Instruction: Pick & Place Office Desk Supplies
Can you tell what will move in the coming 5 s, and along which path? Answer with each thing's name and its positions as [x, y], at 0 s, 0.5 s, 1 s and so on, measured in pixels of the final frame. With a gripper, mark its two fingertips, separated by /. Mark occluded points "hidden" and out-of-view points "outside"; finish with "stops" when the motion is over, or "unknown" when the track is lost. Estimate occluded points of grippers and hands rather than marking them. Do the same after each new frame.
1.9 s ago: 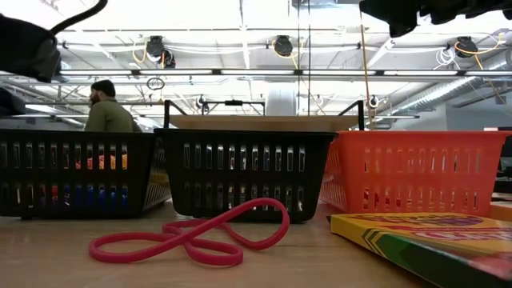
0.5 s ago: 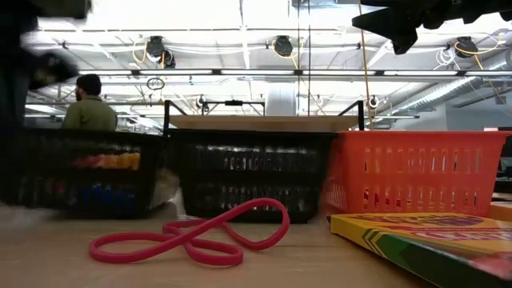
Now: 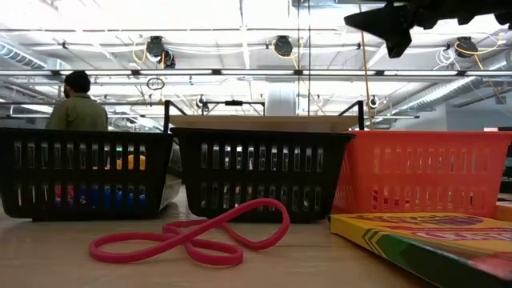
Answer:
large red rubber band: hidden hidden hidden hidden hidden hidden hidden [338, 24] [354, 53] [366, 77] [374, 100]
robot's left gripper: outside outside outside outside outside outside outside [322, 1]/outside [275, 32]/[286, 22] [261, 17]/[272, 4] [266, 17]/outside
robot's right gripper: [348, 4]/[342, 26] outside outside outside/[331, 3] outside/[331, 0] outside outside outside outside [359, 36]/[359, 36] [374, 55]/[371, 63]

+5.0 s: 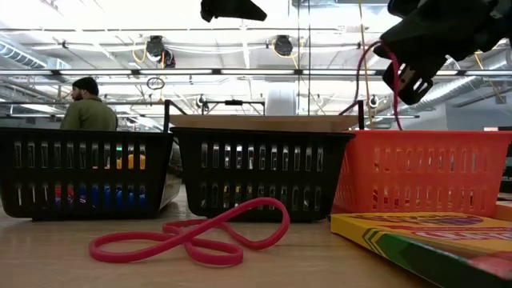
large red rubber band: [374, 100] [375, 113] [396, 141] [406, 197] stops
robot's left gripper: [266, 17]/outside [267, 16]/outside [270, 12]/outside [253, 30]/outside [107, 64]/outside outside outside outside outside outside outside
robot's right gripper: [374, 55]/[371, 63] [380, 37]/[362, 76] [402, 69]/[384, 117] [401, 3]/[366, 61] outside outside stops

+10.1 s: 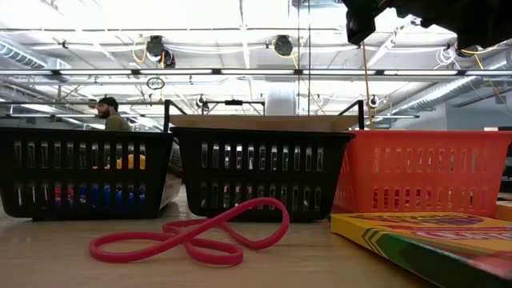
yellow rubber band: hidden hidden [342, 13] [339, 25] [335, 25] [347, 44] [384, 94] [398, 117] [402, 192] stops
robot's left gripper: outside outside outside outside outside outside outside outside outside [265, 3]/outside outside
robot's right gripper: outside outside outside [313, 14]/[312, 15] [313, 12]/[313, 12] [331, 9]/[331, 9] [363, 87]/[363, 87] [371, 107]/[371, 107] [370, 85]/[355, 103] [351, 47]/[338, 65] [341, 28]/[330, 47]

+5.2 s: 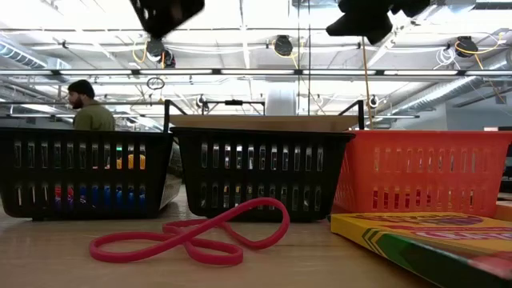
black basket with colorful supplies: [88, 173] [84, 173] [79, 173] [77, 173] [83, 172] [86, 172] [88, 173] stops
black basket with metallic supplies: [262, 174] [263, 174] [264, 174] [265, 173] [265, 169] [267, 168] [269, 169] [272, 170] [279, 169] [286, 169] [283, 169]
orange plastic basket: [422, 174] [423, 174] [423, 174] [423, 174] [424, 174] [425, 174] [425, 174] [427, 174] [432, 174] stops
large red rubber band: [406, 197] [407, 197] [407, 197] [407, 197] [408, 197] [409, 197] [409, 197] [411, 197] [416, 197] [421, 197] [420, 197]
yellow rubber band: [402, 195] [402, 195] [402, 195] [403, 195] [404, 195] [404, 195] [405, 195] [406, 195] [411, 195] [416, 195] [415, 195]
robot's left gripper: outside [204, 94]/outside [160, 184]/[75, 87] [211, 210]/[194, 166] [231, 208]/[235, 172] [225, 213]/[227, 180] [227, 195]/[227, 184] [226, 197]/[227, 181] [318, 89]/outside outside [132, 72]/outside
robot's right gripper: [337, 19]/[327, 39] [337, 19]/[327, 40] [338, 22]/[328, 42] [338, 21]/[328, 42] [338, 22]/[328, 41] [338, 22]/[328, 41] [338, 22]/[328, 41] [338, 22]/[328, 41] [338, 22]/[328, 41] [339, 25]/[328, 44] outside/[325, 15]

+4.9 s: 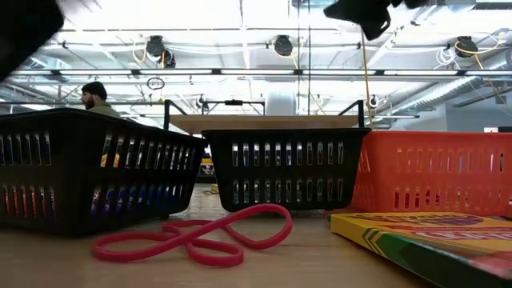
black basket with colorful supplies: [93, 172] [87, 172] [82, 171] [84, 172] [86, 173] [94, 173] [103, 172] [109, 172] stops
black basket with metallic supplies: [286, 169] [274, 169] [267, 170] [272, 172] [277, 174] [284, 174] [292, 174] [296, 174] stops
large red rubber band: [194, 236] [193, 240] [193, 242] [193, 237] [193, 231] [207, 223] [226, 213] [237, 207] hidden [300, 2] [322, 7]
robot's left gripper: outside [258, 172]/[289, 144] [279, 161]/[305, 141] [188, 133]/[191, 118] [162, 221]/[158, 223] [194, 221]/[189, 216] [205, 224]/[205, 223] [272, 30]/[272, 29] outside outside outside
robot's right gripper: outside/[324, 24] outside/[329, 2] outside/[327, 6] outside/[332, 20] outside/[332, 20] outside/[338, 17] outside/[341, 14] outside/[340, 13] outside/[341, 14] outside [309, 4]/[300, 28]

